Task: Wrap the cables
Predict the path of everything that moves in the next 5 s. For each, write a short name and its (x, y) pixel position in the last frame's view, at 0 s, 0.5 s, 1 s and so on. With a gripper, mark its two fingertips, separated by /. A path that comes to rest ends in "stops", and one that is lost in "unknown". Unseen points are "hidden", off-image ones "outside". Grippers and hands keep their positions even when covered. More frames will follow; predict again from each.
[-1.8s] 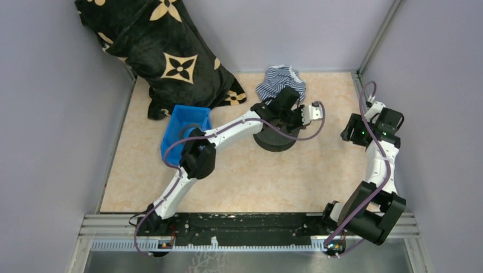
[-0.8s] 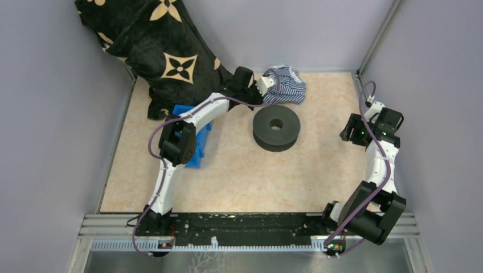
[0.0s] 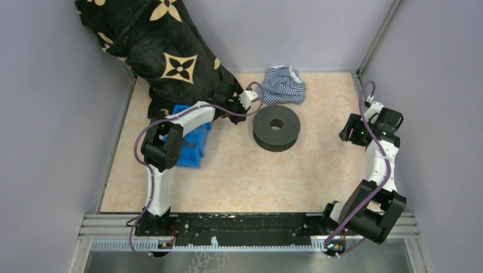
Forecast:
thin wire cable: hidden hidden hidden hidden hidden hidden hidden (310, 143) (304, 152) (298, 162) (299, 160)
robot's left gripper: (245, 119)/(245, 119) (247, 127)/(247, 127) (249, 132)/(249, 132) (252, 138)/(252, 138) (259, 138)/(259, 138) (260, 142)/(260, 142) (261, 144)/(261, 144) (259, 146)/(261, 146) (254, 145)/(257, 147) (268, 159)/(269, 172) (281, 167)/(279, 178)
robot's right gripper: (341, 135)/(353, 138) (336, 135)/(348, 138) (331, 134)/(344, 136) (329, 134)/(343, 136) (329, 134)/(343, 136) (329, 134)/(344, 135) (329, 133)/(344, 135) (329, 133)/(344, 135) (319, 141)/(334, 139) stops

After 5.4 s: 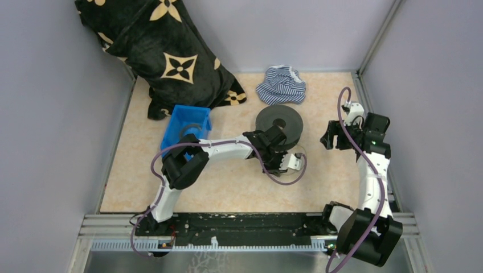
thin wire cable: (299, 159) (299, 142) (299, 120) (297, 109) hidden hidden hidden hidden hidden hidden hidden
robot's left gripper: (280, 174)/(280, 177) (299, 153)/(299, 153) (295, 118)/(295, 118) (272, 99)/(272, 99) (248, 112)/(248, 112) (253, 121)/(253, 121) (259, 127)/(259, 127) (262, 136)/(262, 136) (267, 139)/(267, 139) stops
robot's right gripper: (321, 139)/(337, 138) (329, 137)/(347, 137) (337, 137)/(354, 138) (336, 137)/(354, 138) (335, 137)/(353, 138) (331, 136)/(348, 137) (329, 136)/(345, 136) (328, 137)/(345, 136) (328, 137)/(344, 137) (328, 137)/(344, 137) (324, 137)/(339, 136)

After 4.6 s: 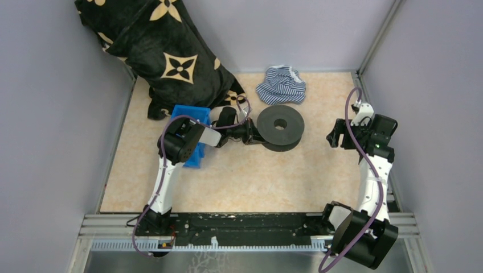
robot's right gripper: (328, 137)/(344, 137) (321, 137)/(336, 136) (308, 134)/(322, 133) (296, 130)/(306, 130) (293, 119)/(298, 119) (291, 109)/(294, 109) (292, 108)/(296, 108) (294, 106)/(299, 106) (297, 108)/(303, 107) (297, 113)/(303, 113) (303, 115)/(309, 115)

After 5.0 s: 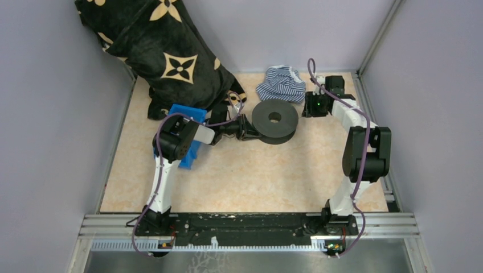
robot's left gripper: (260, 136)/(261, 135) (258, 135)/(259, 133) (249, 130)/(251, 130) (248, 94)/(250, 95) (250, 84)/(253, 88) (253, 76)/(257, 79) (258, 75)/(262, 76) (261, 74)/(264, 75) (262, 75)/(266, 76) stops
robot's right gripper: (303, 115)/(309, 115) (304, 108)/(313, 107) (302, 100)/(303, 100) (281, 84)/(281, 84) (268, 91)/(268, 91) (264, 93)/(265, 93) stops

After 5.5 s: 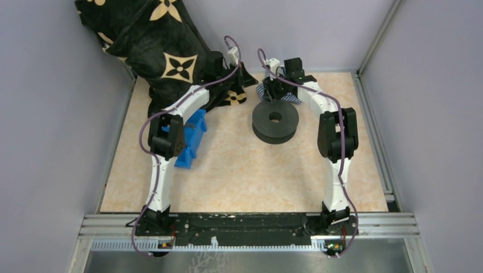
robot's left gripper: (257, 82)/(257, 82) (243, 85)/(243, 85) (234, 100)/(234, 100) (241, 129)/(241, 129) (261, 138)/(261, 138) (273, 136)/(273, 136) (285, 142)/(285, 142) (286, 146)/(286, 146) (291, 137)/(291, 137) stops
robot's right gripper: (262, 99)/(268, 95) (264, 100)/(277, 90) (284, 108)/(300, 98) (291, 123)/(308, 114) (294, 127)/(311, 119) (296, 127)/(313, 120) (310, 123)/(328, 122) (316, 124)/(334, 123) stops

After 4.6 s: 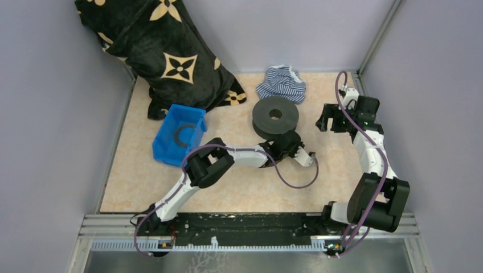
thin wire cable: hidden hidden hidden hidden (303, 110) (306, 126) (306, 128) (305, 126) (304, 124) (306, 108) hidden
robot's left gripper: (290, 135)/(290, 135) (290, 134)/(289, 137) (289, 135)/(288, 140) (289, 140)/(288, 149) (290, 145)/(289, 156) (287, 138)/(287, 150) (259, 124)/(263, 136) (254, 121)/(258, 133) (253, 119)/(258, 131) (255, 98)/(262, 110) (252, 89)/(259, 98)
robot's right gripper: (317, 124)/(335, 123) (317, 124)/(334, 123) (316, 124)/(334, 123) (316, 124)/(333, 123) (316, 124)/(333, 123) (314, 126)/(329, 126) (308, 141)/(317, 140) (306, 155)/(315, 153) (313, 154)/(314, 154) (311, 108)/(312, 108) (287, 94)/(287, 94)

